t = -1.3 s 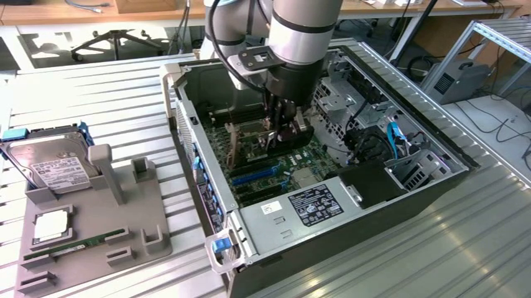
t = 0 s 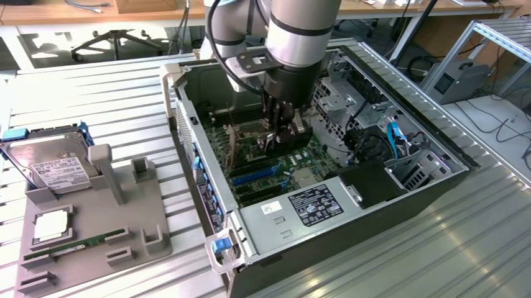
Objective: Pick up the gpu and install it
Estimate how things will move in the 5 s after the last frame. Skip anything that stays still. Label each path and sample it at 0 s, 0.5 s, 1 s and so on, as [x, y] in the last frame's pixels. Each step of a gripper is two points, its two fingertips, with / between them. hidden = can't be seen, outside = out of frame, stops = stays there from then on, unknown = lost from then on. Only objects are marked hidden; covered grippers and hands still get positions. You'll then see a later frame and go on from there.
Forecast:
black graphics card: [275, 144] [275, 144] [275, 145] [274, 145] [274, 146] [273, 146] [272, 147] [270, 148] [269, 149] stops
gripper: [273, 137]/[277, 144] [272, 137]/[276, 144] [272, 138]/[276, 145] [271, 138]/[275, 145] [270, 139]/[274, 146] [270, 140]/[273, 147] [269, 141]/[273, 148] [268, 142]/[272, 149] [267, 143]/[271, 150] stops

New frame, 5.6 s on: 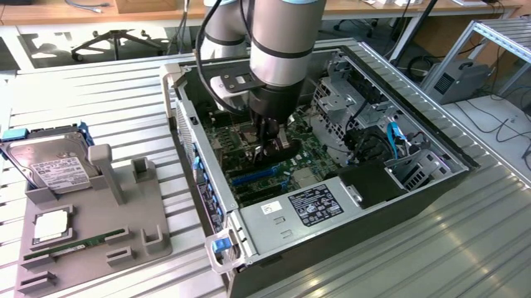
black graphics card: [265, 154] [263, 155] [262, 157] [260, 158] [259, 159] [258, 160] stops
gripper: [262, 148]/[266, 155] [259, 150]/[263, 157] [258, 151]/[261, 158] [256, 153]/[259, 160] [253, 154]/[257, 161] [253, 154]/[256, 162] [251, 155]/[255, 162] stops

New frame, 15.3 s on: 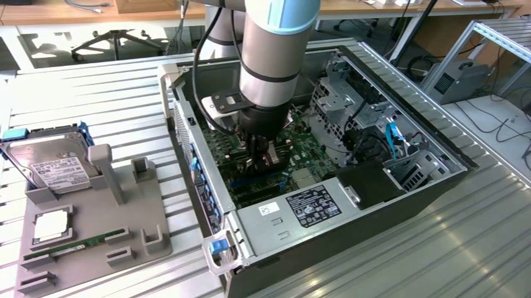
gripper: [251, 162]/[255, 169] [250, 159]/[256, 171] [250, 158]/[256, 170] [251, 149]/[258, 162] [251, 141]/[258, 153] [252, 140]/[255, 147] [261, 141]/[261, 142] [269, 139]/[269, 140] [269, 139]/[269, 140] [269, 139]/[269, 140] [264, 141]/[264, 141]

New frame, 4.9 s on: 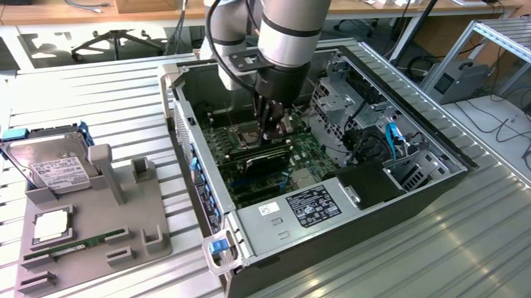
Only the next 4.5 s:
gripper: [265, 141]/[265, 141] [259, 144]/[259, 145] [255, 148]/[255, 149] [252, 152]/[252, 153] [247, 157]/[248, 157] [246, 159]/[247, 159] stops

